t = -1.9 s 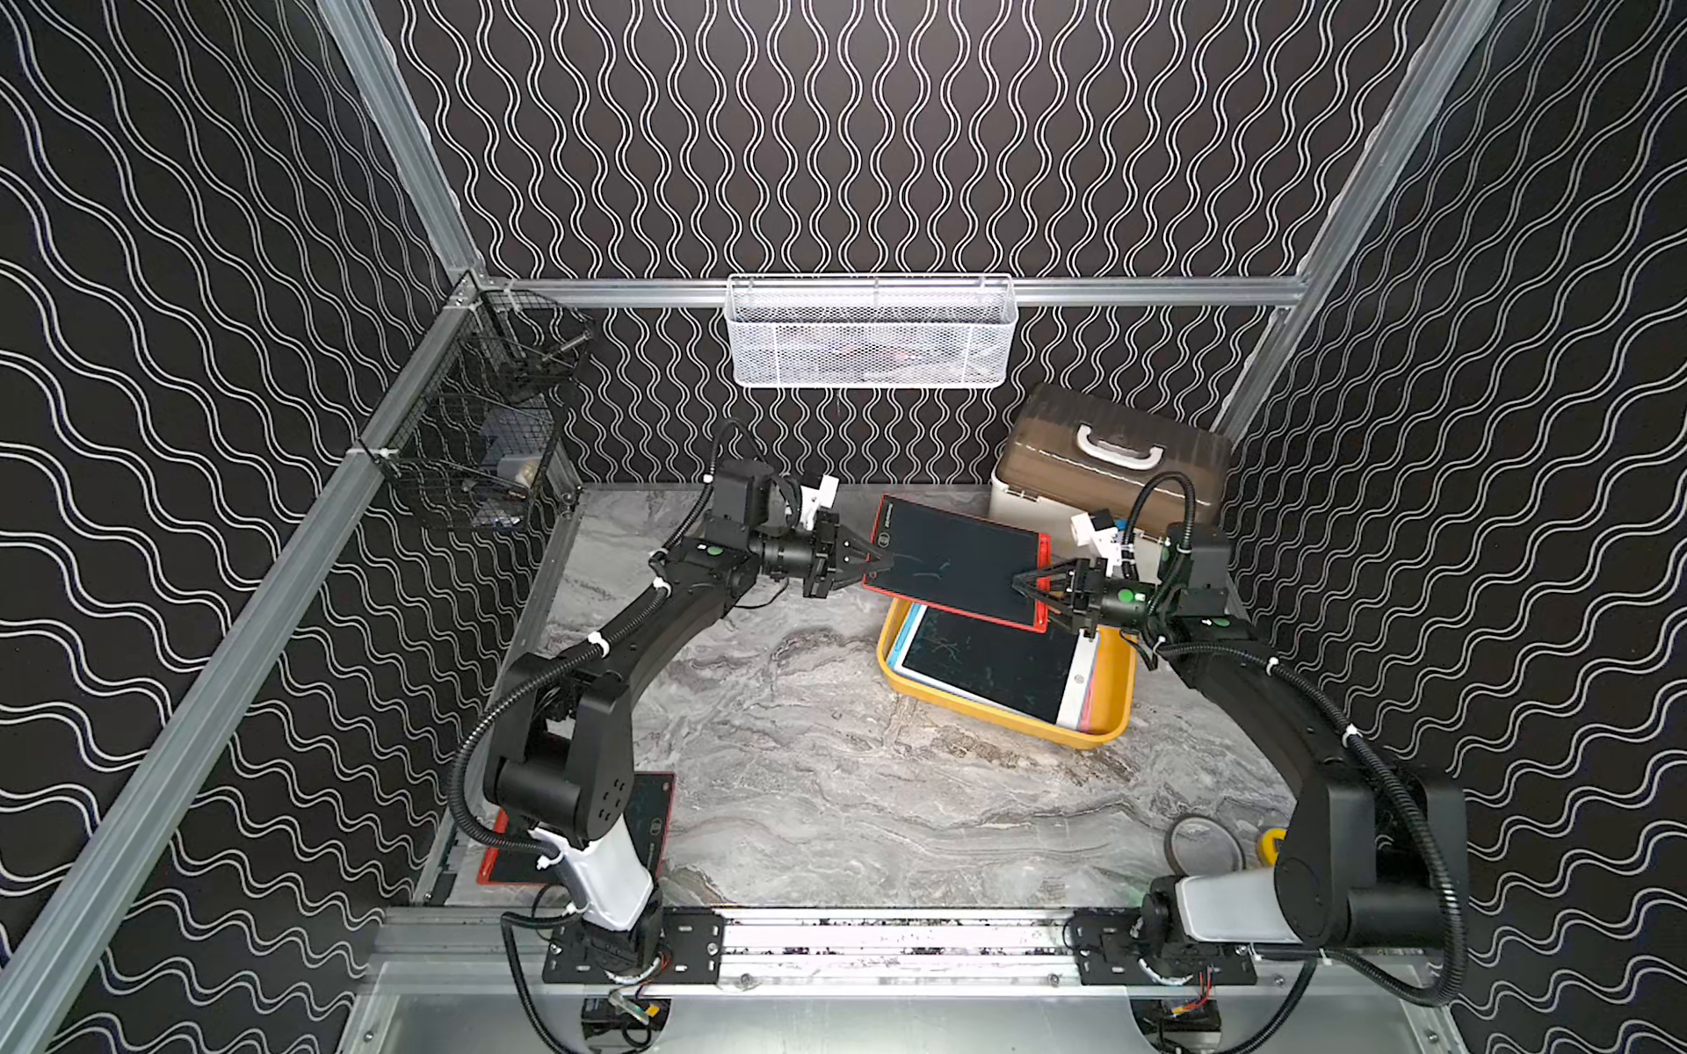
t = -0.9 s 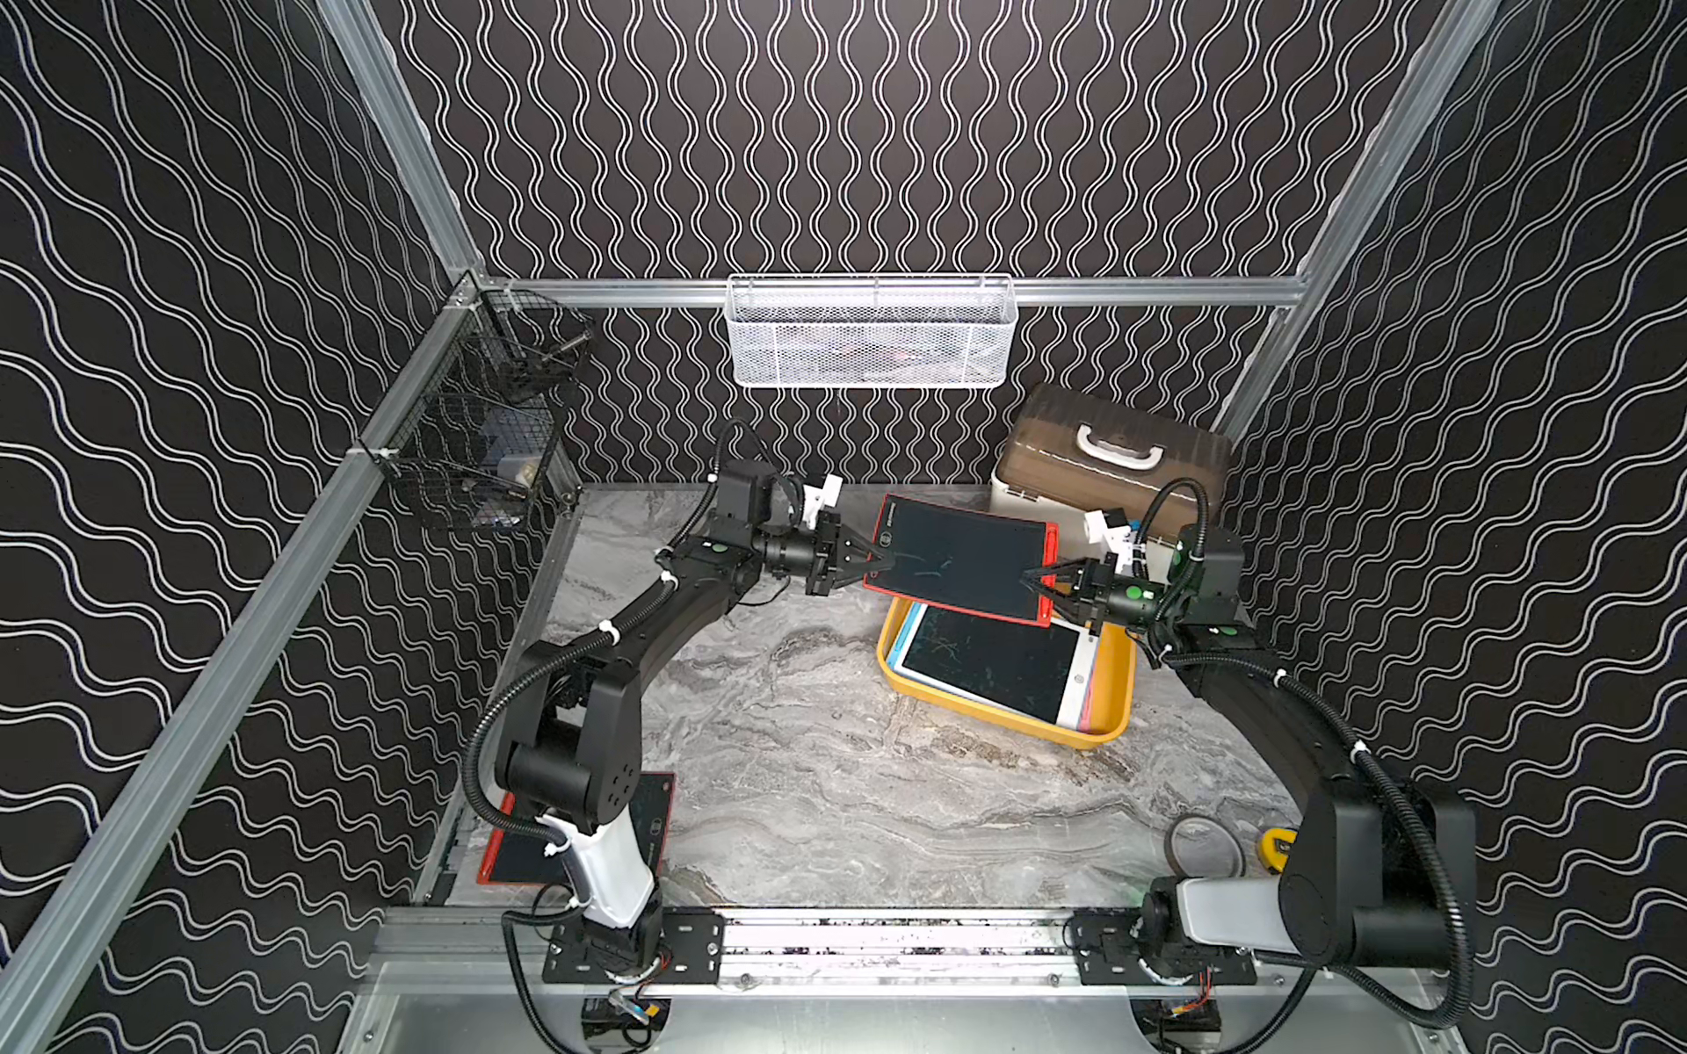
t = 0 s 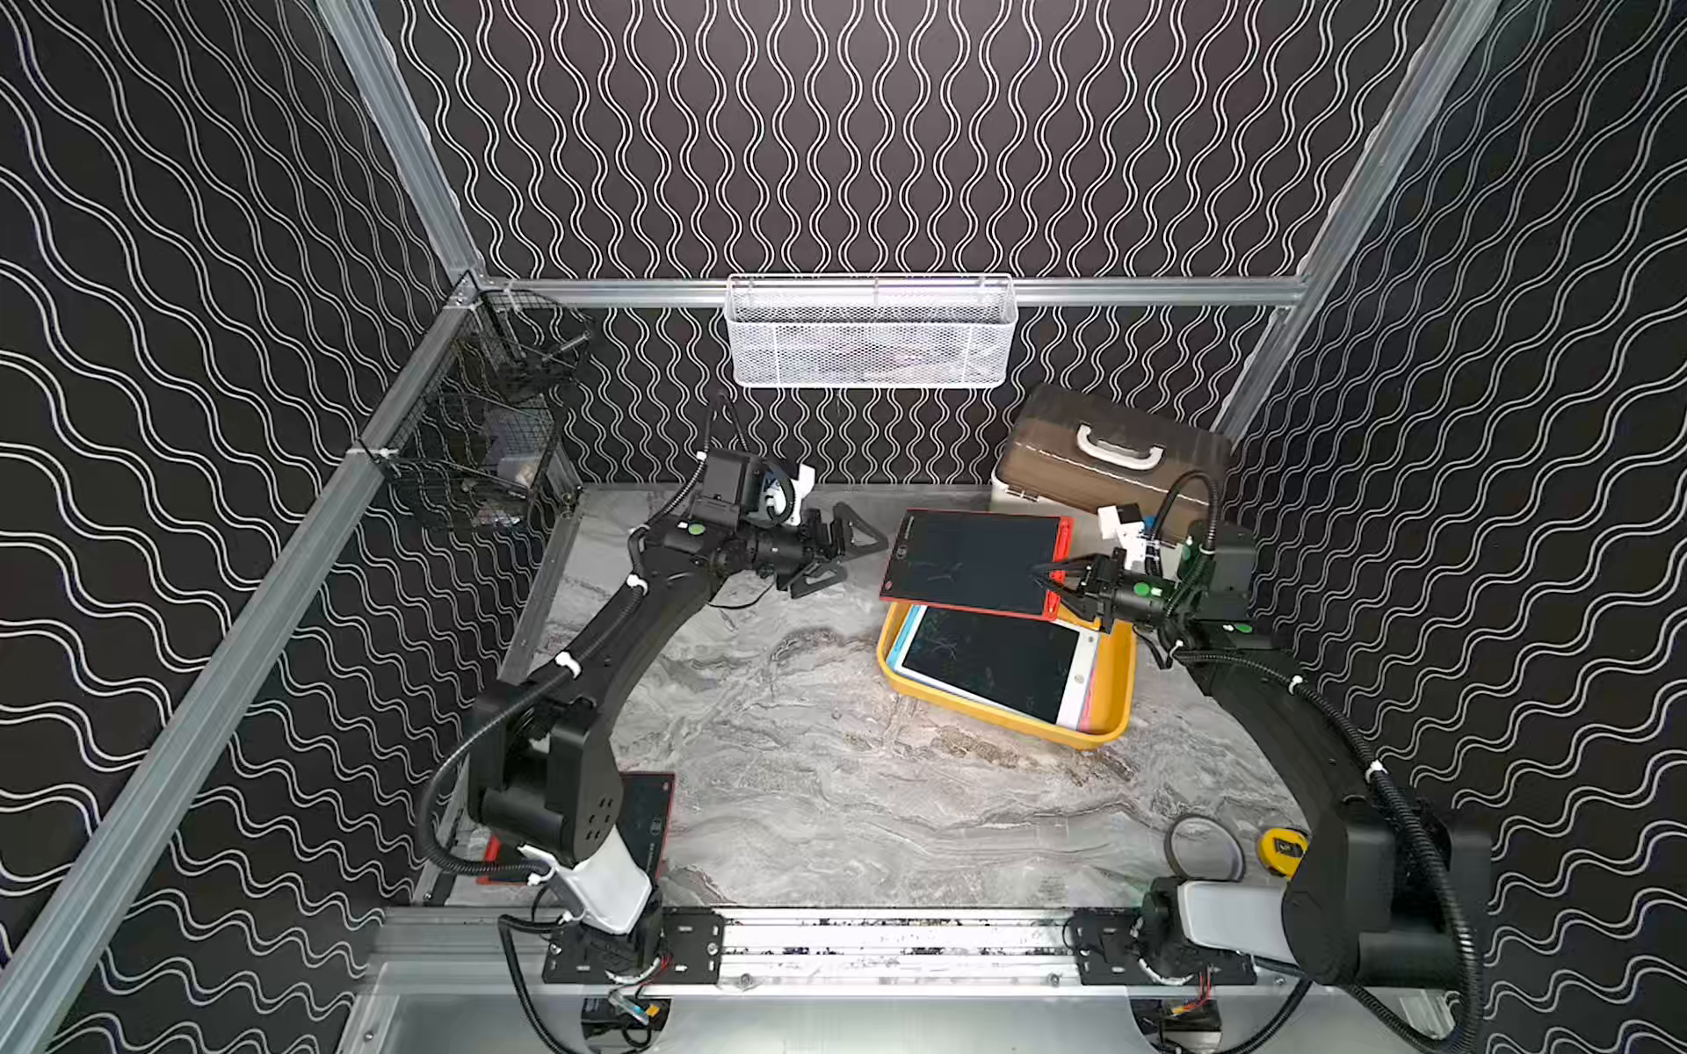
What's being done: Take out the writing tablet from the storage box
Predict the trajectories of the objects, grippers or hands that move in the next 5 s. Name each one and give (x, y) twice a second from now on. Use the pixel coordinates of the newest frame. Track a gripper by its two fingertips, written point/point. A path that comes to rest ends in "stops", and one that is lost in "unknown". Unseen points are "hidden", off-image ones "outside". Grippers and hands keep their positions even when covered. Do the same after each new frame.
red-framed writing tablet: (975, 564) (946, 545) (838, 590) (736, 612) (654, 643) (617, 680) (609, 695) (607, 700) stops
robot's left gripper: (848, 571)/(885, 542) (735, 596)/(799, 580) (679, 670)/(751, 659) (652, 691)/(727, 681) (659, 649)/(738, 642) (670, 643)/(749, 644) (668, 649)/(749, 651) stops
robot's right gripper: (1032, 570)/(1033, 572) (997, 552)/(998, 554) (879, 590)/(881, 591) (759, 602)/(761, 603) (690, 639)/(692, 641) (663, 678)/(665, 680) (656, 696)/(658, 698) (654, 695)/(669, 707) stops

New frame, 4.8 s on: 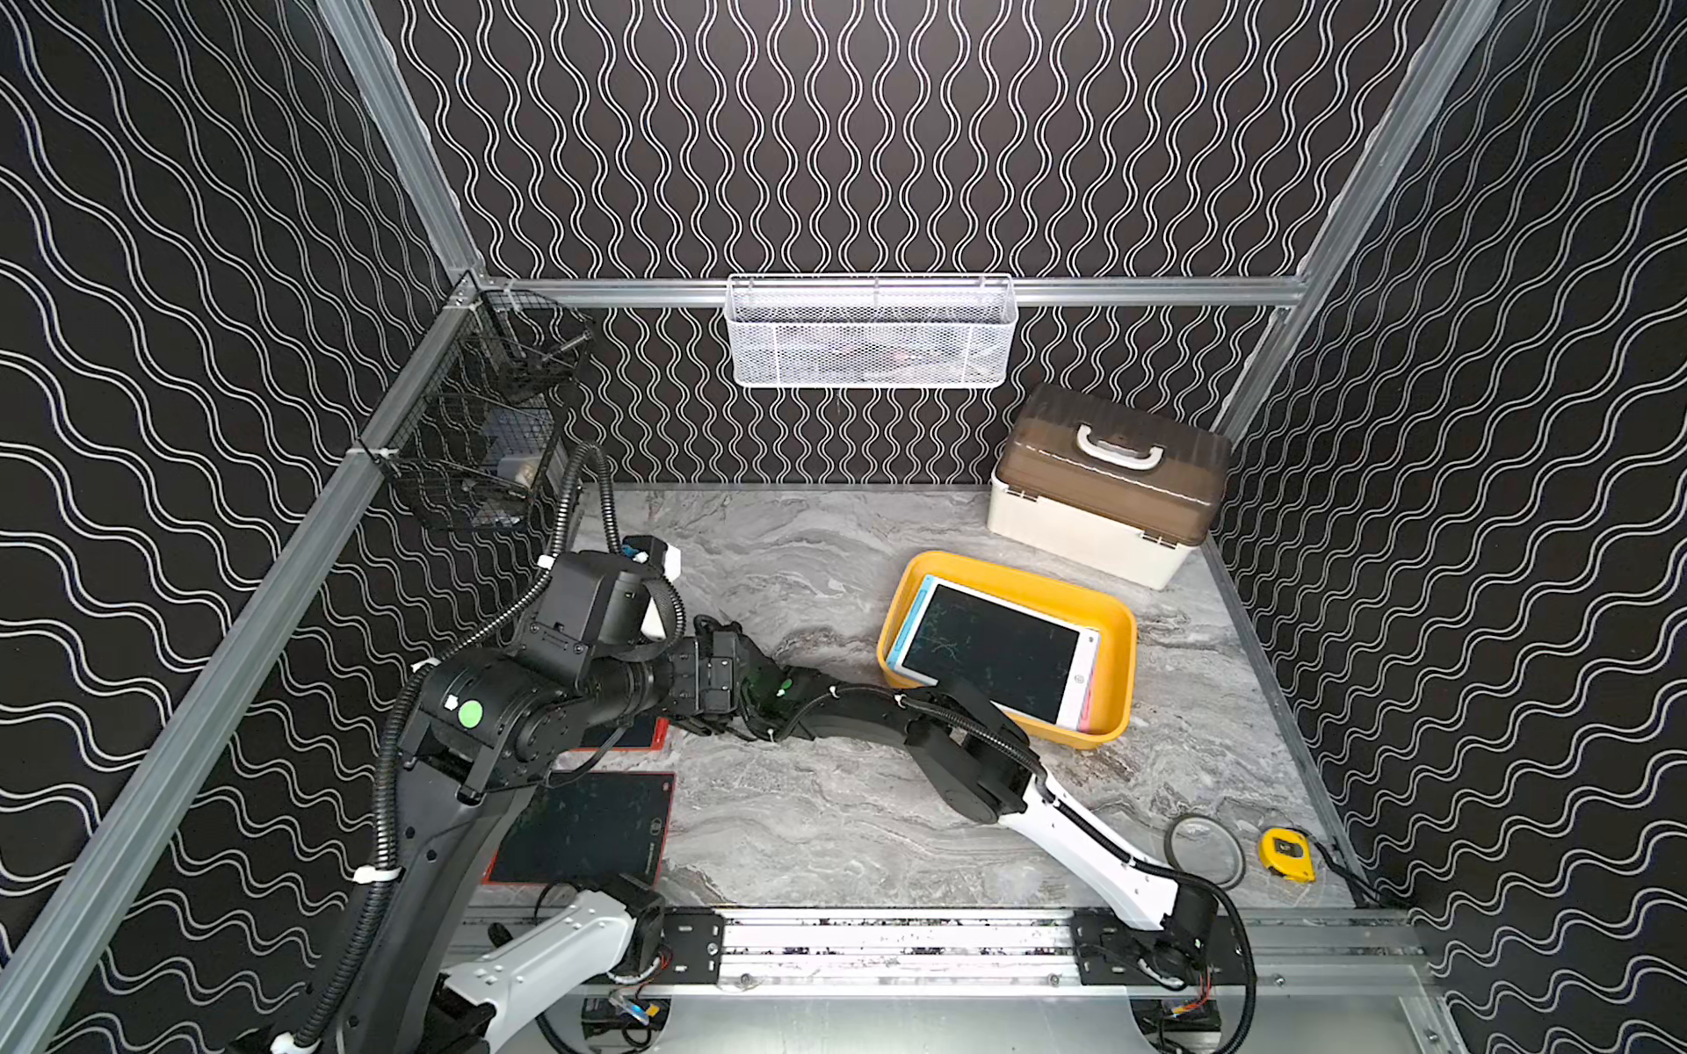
robot's left gripper: (668, 658)/(748, 661) (667, 660)/(747, 663) (667, 661)/(747, 664) (664, 659)/(744, 663) (696, 661)/(770, 664) (791, 622)/(856, 620) (895, 619)/(955, 625) (909, 609)/(966, 625) (903, 611)/(958, 628) (928, 619)/(983, 631) (923, 622)/(981, 634)
robot's right gripper: (639, 703)/(660, 713) (658, 708)/(663, 711) (660, 701)/(673, 709) (684, 682)/(717, 694) (797, 618)/(848, 632) (1079, 617)/(1146, 658) (1098, 657)/(1161, 698) (1102, 680)/(1151, 719) (1099, 684)/(1145, 719) (1105, 699)/(1130, 718) (1114, 703)/(1133, 718)

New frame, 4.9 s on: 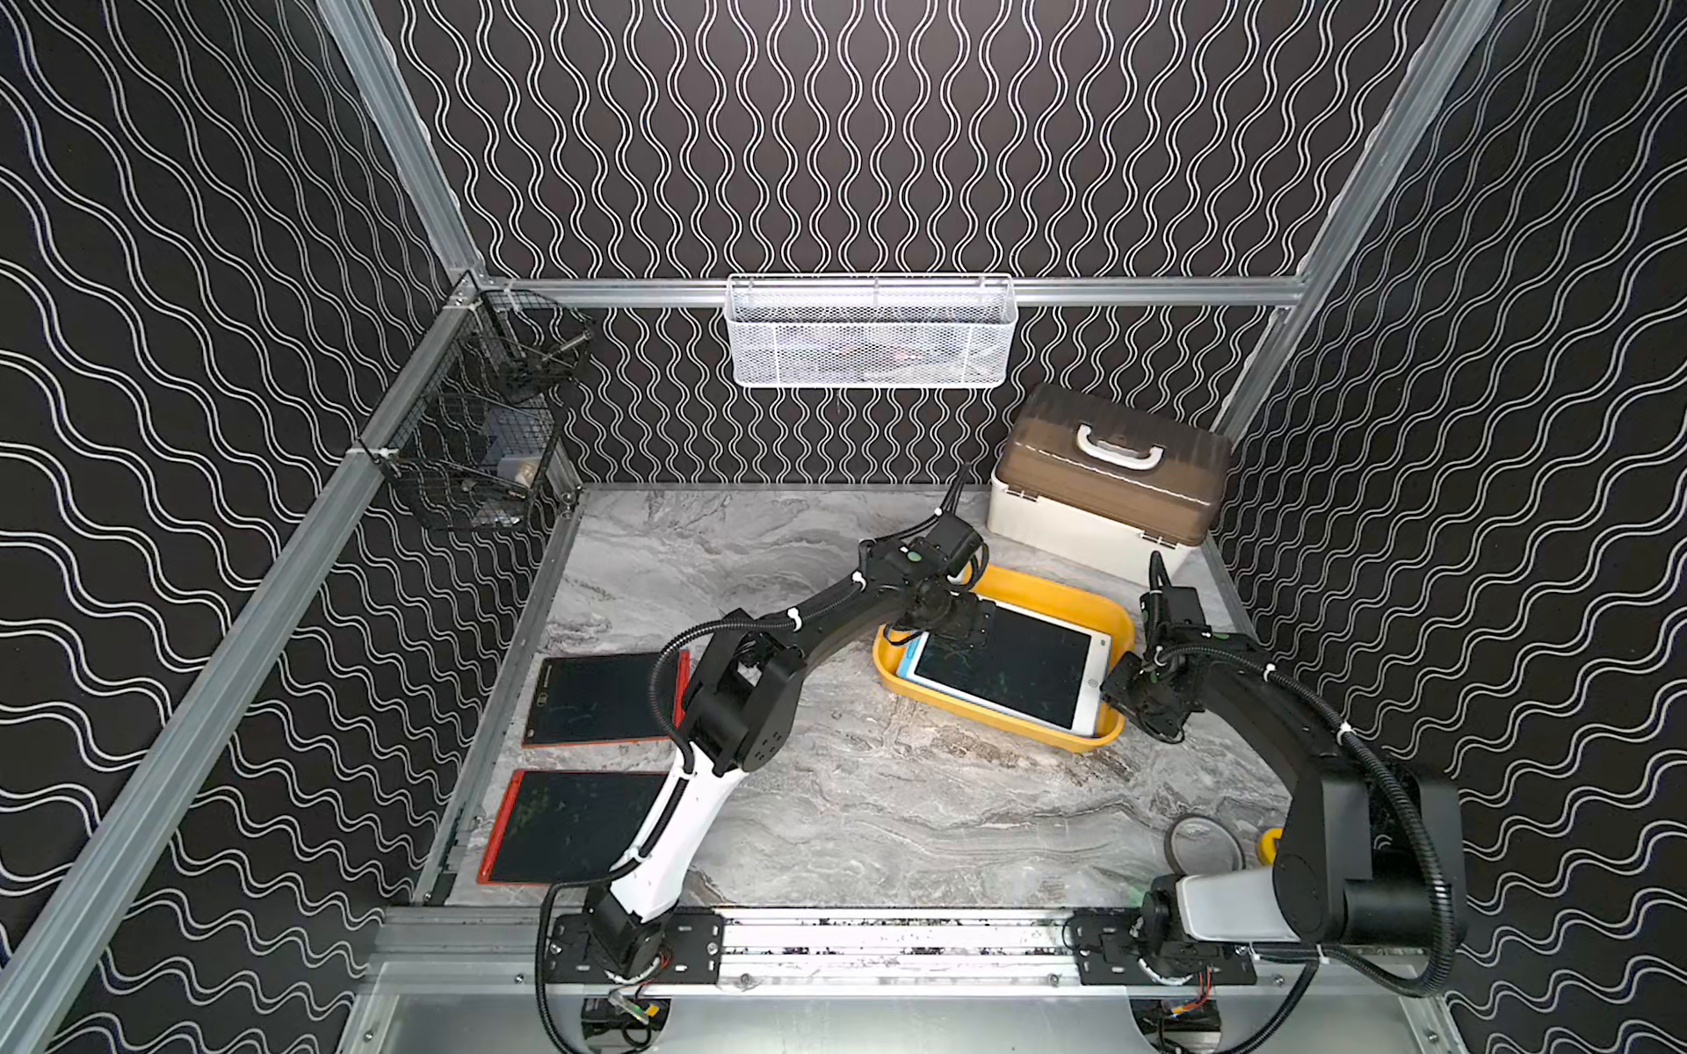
robot's left gripper: (927, 623)/(985, 634) (919, 632)/(975, 645) (928, 634)/(985, 644) (940, 616)/(998, 625) (945, 618)/(1004, 626) (937, 638)/(993, 646) (953, 626)/(1008, 629) (976, 630)/(1029, 627) (936, 620)/(991, 635) (940, 609)/(992, 628) (937, 603)/(987, 630)

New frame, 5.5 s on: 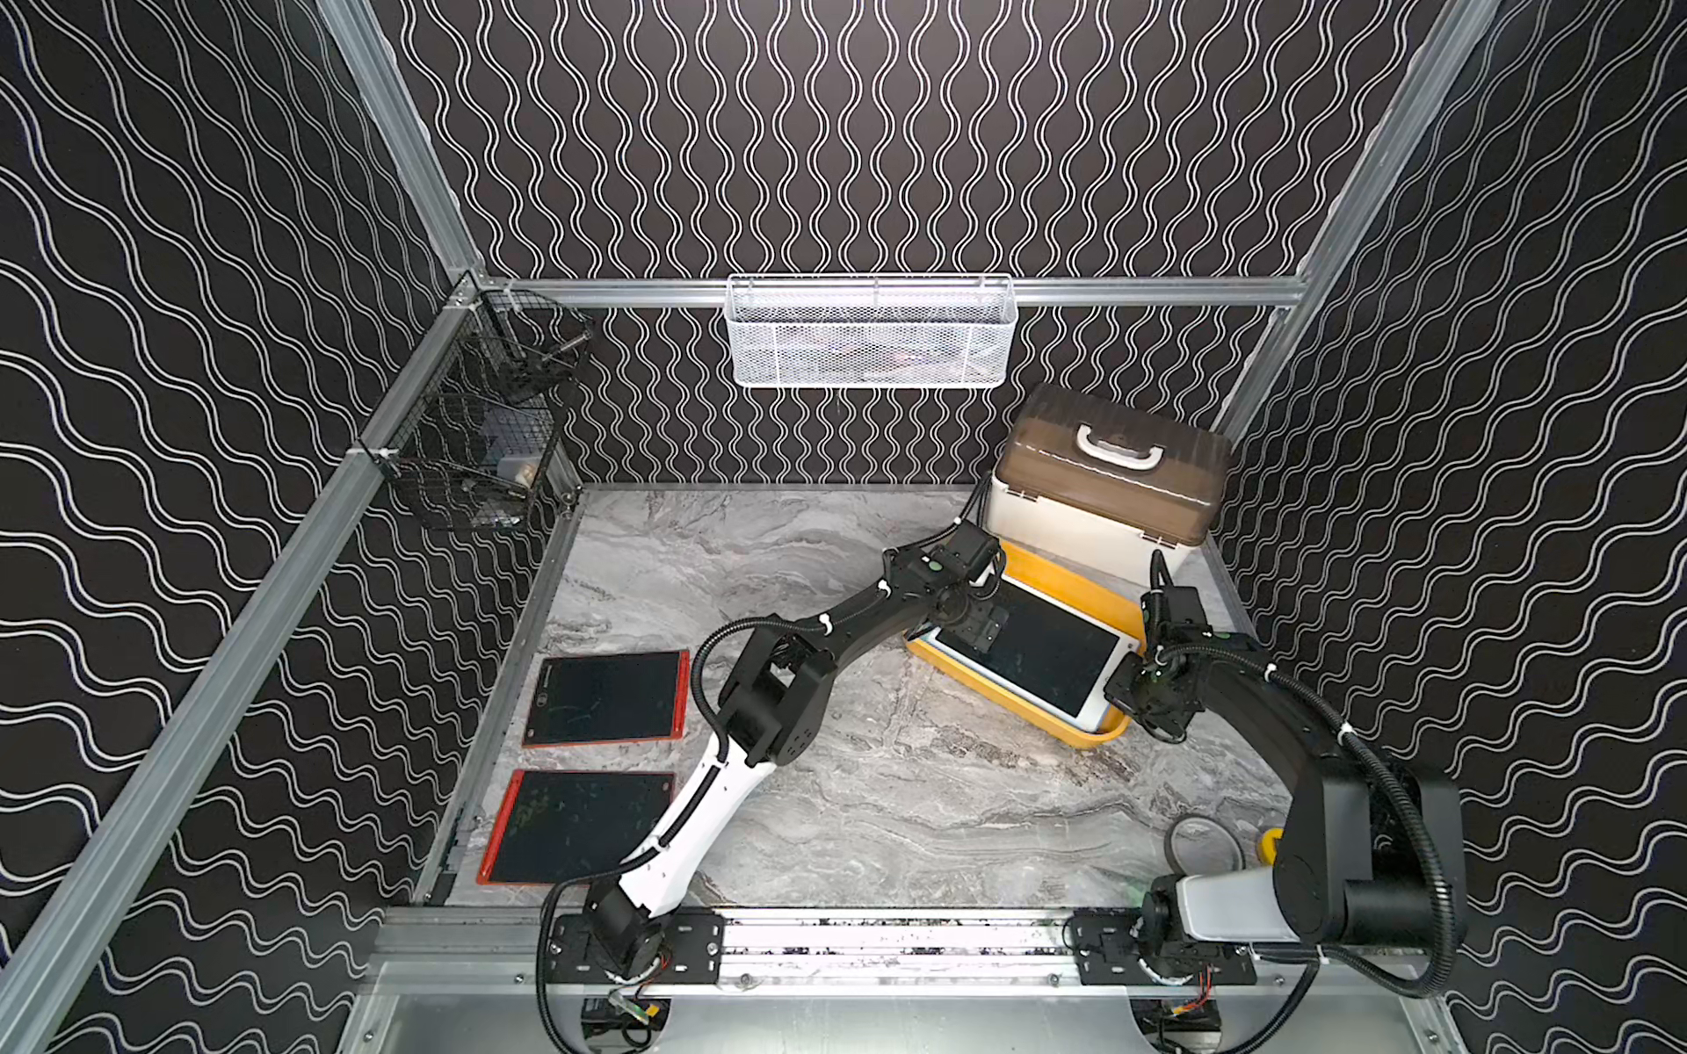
white and blue writing tablet: (1033, 648) (1042, 651) (1051, 651) (1060, 638) (1062, 629) (1060, 625) (1032, 595) (960, 511) (936, 522) (952, 516) (957, 514)
robot's left gripper: (943, 607)/(992, 634) (955, 620)/(1007, 639) (971, 614)/(1024, 620) (1002, 630)/(1049, 620) (1002, 605)/(1047, 599) (1003, 602)/(1008, 602) (981, 577)/(983, 577) (889, 514)/(891, 513) (859, 522)/(860, 520) stops
robot's right gripper: (1127, 708)/(1133, 713) (1130, 713)/(1136, 717) (1143, 723)/(1149, 726) (1137, 718)/(1143, 722) (1132, 714)/(1138, 717) (1132, 710)/(1139, 714) (1134, 624)/(1179, 662) (1063, 566)/(1086, 601) (1030, 574)/(1034, 593) (1040, 564)/(1039, 571) (1055, 550)/(1051, 555)

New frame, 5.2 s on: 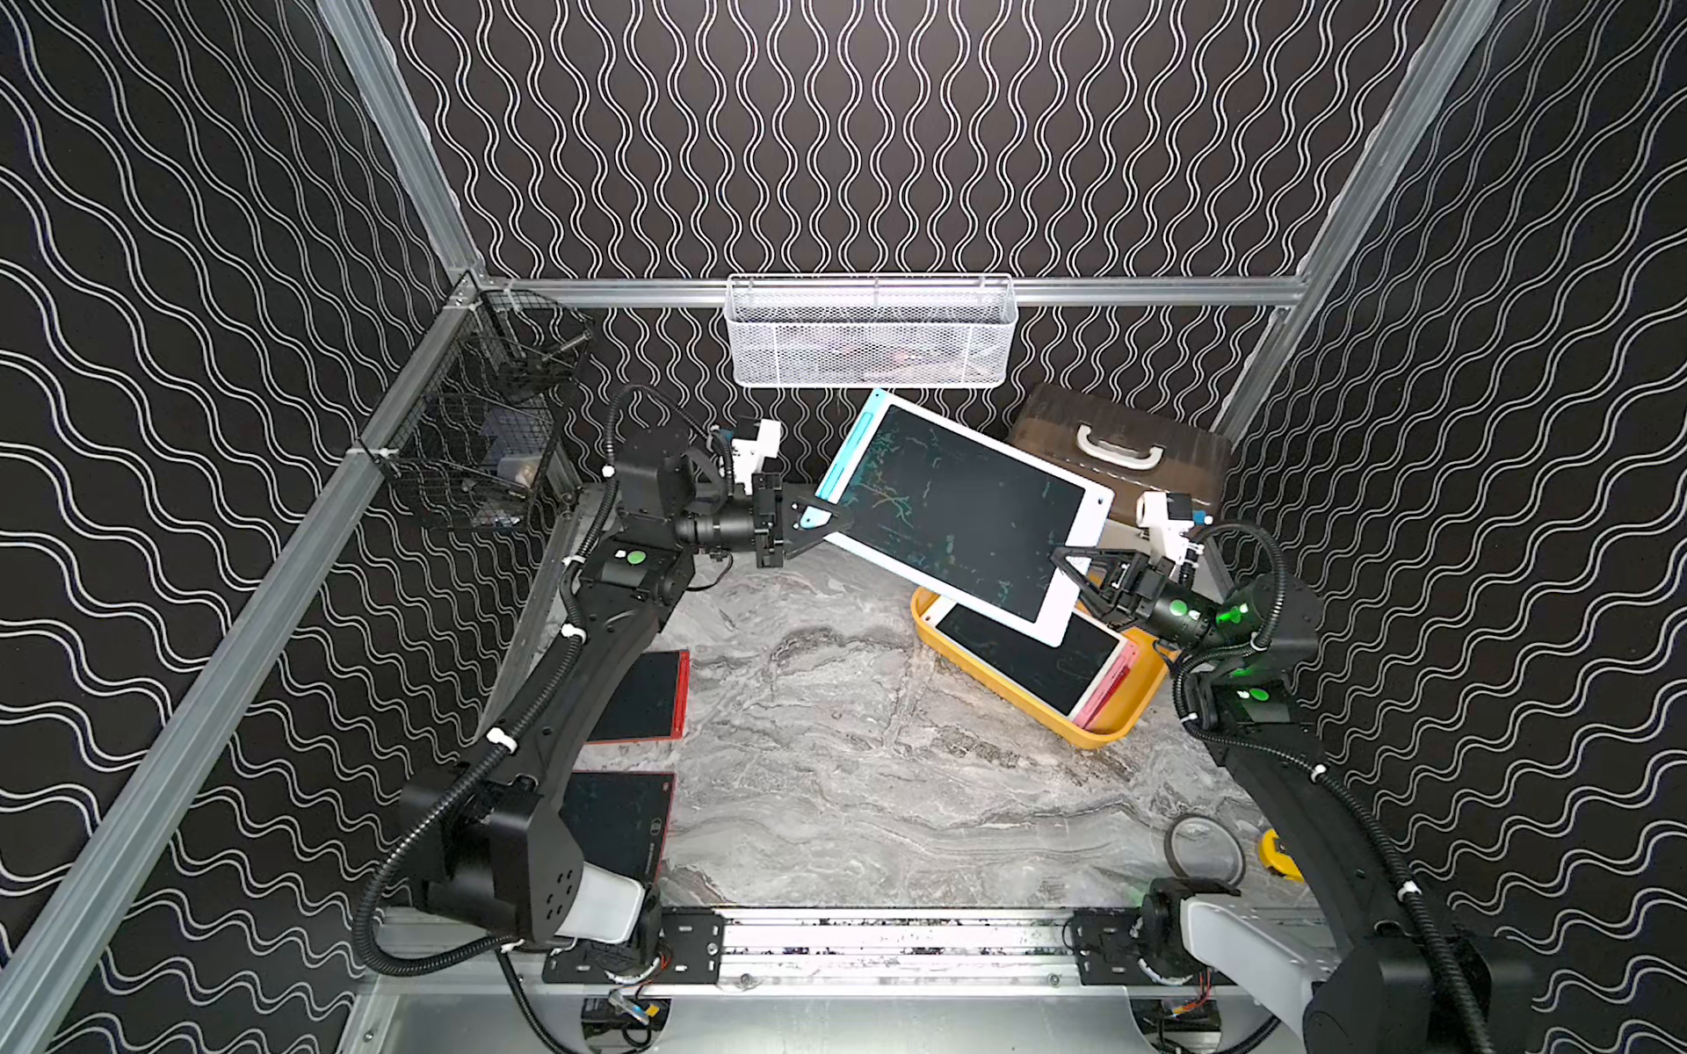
white and blue writing tablet: (959, 514) (962, 514) (926, 594) (878, 703) (822, 779) (791, 796) (787, 805) (786, 819) stops
robot's left gripper: (851, 518)/(851, 517) (847, 520)/(856, 501) (740, 510)/(797, 493) (698, 585)/(768, 573) (713, 632)/(784, 625) (702, 655)/(774, 651) (700, 663)/(773, 659) (699, 664)/(772, 660) (699, 666)/(772, 660) (730, 631)/(801, 626) (734, 664)/(803, 660)
robot's right gripper: (1056, 550)/(1053, 554) (1052, 549)/(1051, 551) (1052, 558)/(1052, 560) (937, 691)/(939, 693) (894, 781)/(897, 782) (866, 789)/(869, 790) (872, 805)/(874, 806) (868, 819)/(875, 823) (875, 814)/(902, 827) (885, 706)/(930, 721) (912, 816)/(980, 810)

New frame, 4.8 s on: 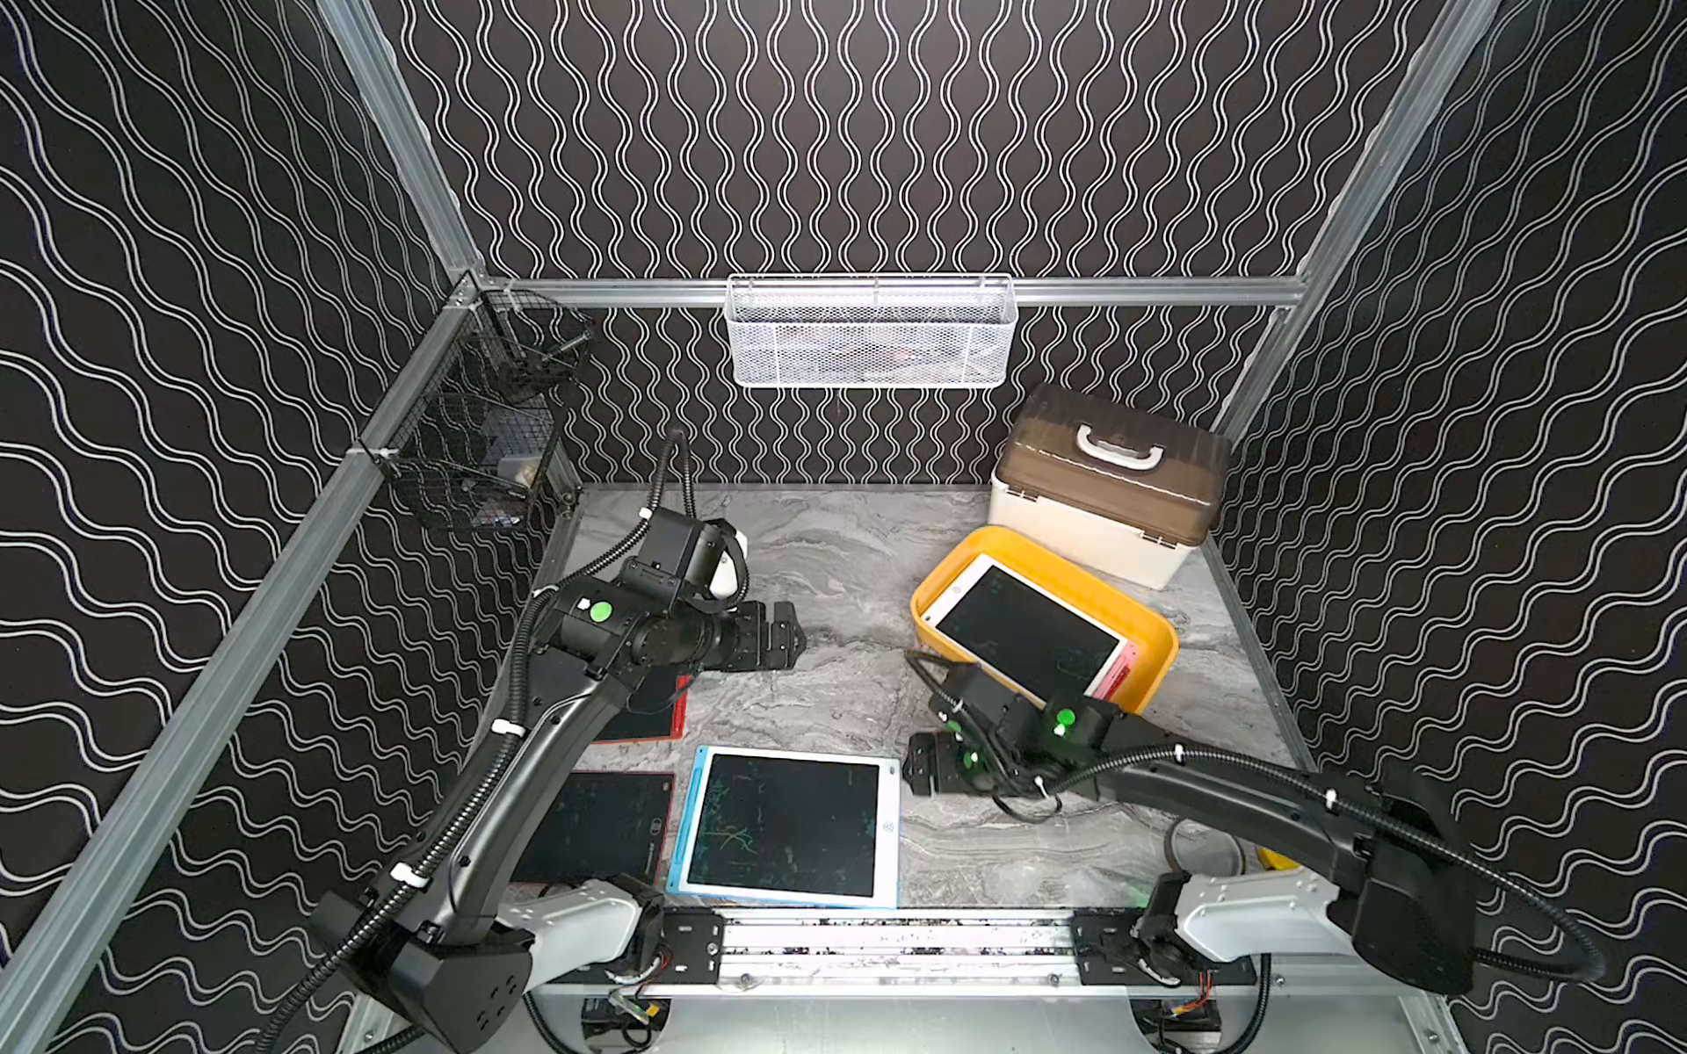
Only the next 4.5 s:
robot's left gripper: (736, 648)/(806, 643) (731, 675)/(800, 671) (733, 671)/(801, 668) (731, 673)/(800, 671) (730, 670)/(800, 668) (741, 650)/(810, 648) (852, 600)/(913, 602) (942, 602)/(999, 618) (932, 608)/(985, 632) (931, 618)/(983, 647)
robot's right gripper: (906, 771)/(969, 773) (879, 894)/(950, 870) (871, 918)/(943, 891) (871, 920)/(942, 894) (875, 896)/(946, 876) (876, 849)/(952, 837) (1049, 655)/(1118, 694) (1116, 677)/(1169, 729) (1118, 697)/(1160, 741) (1127, 722)/(1137, 730)

